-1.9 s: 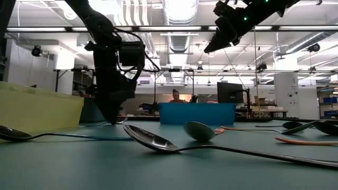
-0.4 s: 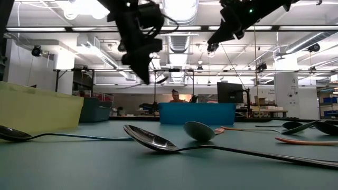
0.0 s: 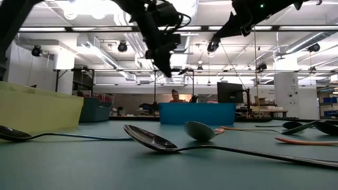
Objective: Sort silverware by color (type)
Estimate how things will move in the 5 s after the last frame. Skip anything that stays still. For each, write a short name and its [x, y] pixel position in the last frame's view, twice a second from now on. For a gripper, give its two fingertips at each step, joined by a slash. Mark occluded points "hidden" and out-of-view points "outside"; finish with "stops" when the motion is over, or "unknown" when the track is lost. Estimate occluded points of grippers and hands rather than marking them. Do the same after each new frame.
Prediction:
blue-handled spoon: [170, 73] [182, 88] [191, 90] hidden hidden hidden hidden hidden hidden hidden hidden
dark plastic bin: hidden hidden hidden hidden [224, 6] [199, 12] [180, 19] [187, 24] [156, 6] hidden hidden
robot's left gripper: [169, 77]/[169, 77] [182, 87]/[182, 87] [189, 91]/[189, 91] [196, 98]/[196, 98] [195, 108]/[195, 108] [190, 110]/[190, 110] [188, 111]/[188, 111] [188, 111]/[188, 111] [187, 110]/[188, 110] [193, 88]/[194, 87] [195, 83]/[195, 83]
robot's right gripper: [214, 37]/[214, 37] [217, 38]/[217, 38] [218, 38]/[218, 39] [218, 38]/[218, 39] [218, 39]/[218, 39] [218, 39]/[218, 39] [218, 39]/[218, 39] [218, 39]/[218, 39] [218, 39]/[218, 39] [218, 40]/[218, 40] [220, 43]/[220, 43]

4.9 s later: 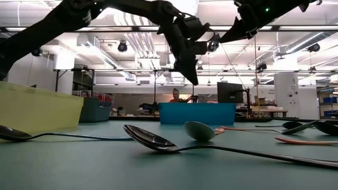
robot's left gripper: [195, 83]/[195, 83] [190, 84]/[190, 84] [182, 78]/[182, 78] [169, 54]/[169, 54] [179, 45]/[179, 45] [203, 56]/[203, 56] [221, 69]/[222, 67] [238, 81]/[242, 81] [250, 87]/[251, 88] [252, 93]/[253, 93] [251, 106]/[251, 109]
robot's right gripper: [219, 42]/[219, 42] [222, 47]/[222, 47] [224, 50]/[224, 51] [221, 46]/[221, 46] [221, 46]/[221, 46] [220, 44]/[220, 44] [218, 40]/[218, 40] [218, 35]/[218, 35] stops

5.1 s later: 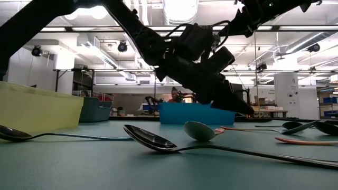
orange-handled spoon: [274, 129] [274, 129] [274, 129] [274, 129] [272, 129] [271, 129] [264, 129] [241, 117] [185, 87] [129, 57] [59, 49]
robot's left gripper: [251, 109]/[251, 111] [255, 117]/[256, 119] [262, 120]/[264, 122] [262, 133]/[263, 135] [262, 134]/[262, 136] [260, 136]/[260, 137] [258, 131]/[258, 131] [240, 117]/[240, 117] [197, 92]/[197, 92] [132, 60]/[132, 60] [59, 49]/[59, 49]
robot's right gripper: [218, 35]/[218, 35] [218, 35]/[218, 35] [218, 35]/[218, 35] [218, 35]/[218, 35] [218, 35]/[218, 35] [218, 35]/[218, 35] [219, 36]/[219, 36] [221, 32]/[221, 32] [221, 28]/[221, 28] stops

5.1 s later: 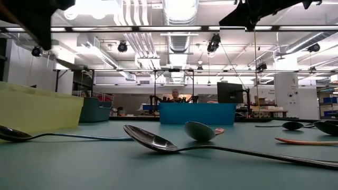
orange-handled spoon: [45, 49] [31, 80] hidden hidden hidden hidden hidden hidden hidden hidden hidden
robot's left gripper: [48, 50]/[48, 50] [22, 74]/[22, 74] [8, 96]/[8, 96] [7, 118]/[7, 118] [5, 120]/[7, 120] [27, 89]/[29, 89] [83, 24]/[83, 24] [96, 27]/[96, 27] [102, 26]/[102, 26] [116, 23]/[116, 23] [118, 33]/[118, 33]
robot's right gripper: [218, 24]/[218, 24] [213, 20]/[213, 21] [210, 24]/[210, 24] [210, 24]/[210, 24] [210, 24]/[210, 24] [210, 24]/[210, 24] [210, 24]/[210, 24] [218, 46]/[218, 47] [228, 61]/[229, 61] [234, 84]/[234, 85] [278, 107]/[278, 107]

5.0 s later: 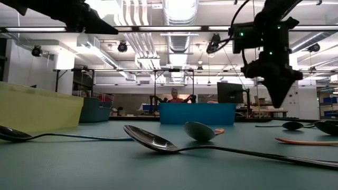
black spoon: [293, 126] [293, 126] [293, 126] [293, 126] [291, 124] [287, 119] [284, 114] [242, 83] [191, 48] [168, 43] [160, 46]
robot's left gripper: [118, 33]/[118, 33] [118, 35]/[118, 35] [118, 36]/[118, 36] [118, 36]/[118, 36] [118, 36]/[118, 36] [118, 36]/[118, 36] [118, 35]/[118, 35] [124, 30]/[124, 30] [136, 29]/[136, 29] [138, 18]/[138, 17] [142, 22]/[146, 19]
robot's right gripper: [278, 107]/[278, 107] [290, 111]/[290, 111] [286, 111]/[282, 111] [298, 120]/[286, 119] [302, 130]/[292, 129] [291, 128]/[290, 128] [288, 124]/[288, 124] [248, 94]/[248, 94] [187, 51]/[187, 51] [167, 44]/[167, 44] [159, 45]/[160, 45]

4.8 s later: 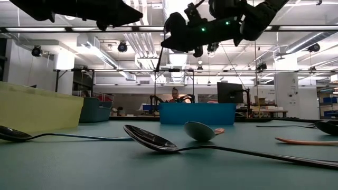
black spoon: [162, 46] [157, 46] [151, 46] [140, 48] [128, 50] [115, 53] [106, 71] [100, 87] [97, 95] [96, 99] hidden
robot's left gripper: [140, 19]/[142, 16] [147, 26]/[151, 24] [153, 29]/[157, 27] [153, 30]/[153, 30] [147, 29]/[147, 29] [123, 40]/[123, 40] [110, 61]/[110, 61] [105, 83]/[105, 83] [99, 92]/[99, 92] [98, 99]/[98, 99] [96, 100]/[97, 100]
robot's right gripper: [163, 45]/[163, 45] [153, 47]/[153, 47] [150, 47]/[150, 47] [150, 49]/[150, 49] [150, 51]/[156, 53] [161, 56]/[167, 57] [172, 67]/[177, 67] [179, 76]/[184, 75] [181, 79]/[186, 77] stops

